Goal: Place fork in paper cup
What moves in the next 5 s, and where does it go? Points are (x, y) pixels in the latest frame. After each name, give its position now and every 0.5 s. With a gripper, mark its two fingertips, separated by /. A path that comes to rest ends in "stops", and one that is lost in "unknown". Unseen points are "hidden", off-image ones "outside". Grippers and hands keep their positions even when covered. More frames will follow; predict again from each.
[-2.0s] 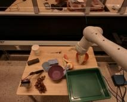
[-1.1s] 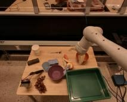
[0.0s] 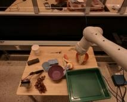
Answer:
robot's right gripper: (78, 63)/(69, 51) (75, 56)/(64, 47) (73, 52)/(62, 44) (74, 51)/(64, 44) (74, 49)/(65, 43) (72, 48)/(63, 43) (70, 48)/(61, 43) (69, 49)/(61, 45) (68, 50)/(59, 45) (66, 51)/(58, 47) (65, 52)/(57, 47)

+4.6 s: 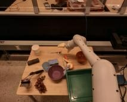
robot's right gripper: (66, 51)/(58, 47) (65, 52)/(56, 47) (63, 51)/(57, 48) (63, 51)/(57, 48) (63, 51)/(57, 48) (63, 52)/(57, 49) (63, 53)/(57, 50) (63, 53)/(57, 49) (62, 52)/(57, 49) (60, 51)/(59, 51) (60, 51)/(59, 51)

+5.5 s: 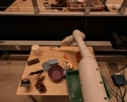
metal fork: (56, 47) (56, 41) (53, 39) (51, 39) (45, 41) (42, 43) (41, 44) (40, 44) (40, 44) (40, 44) (39, 45)
robot's right gripper: (61, 45)/(61, 45) (61, 40)/(61, 39) (60, 37)/(59, 37) (57, 36)/(57, 36) (52, 37)/(52, 37) (49, 38)/(49, 38) (47, 39)/(47, 39) (46, 39)/(45, 39) (46, 39)/(45, 39) (45, 39)/(44, 39) (44, 40)/(43, 39)

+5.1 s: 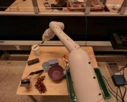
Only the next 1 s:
robot's right gripper: (44, 40)/(43, 40) (44, 40)/(40, 40) (47, 41)/(36, 40)

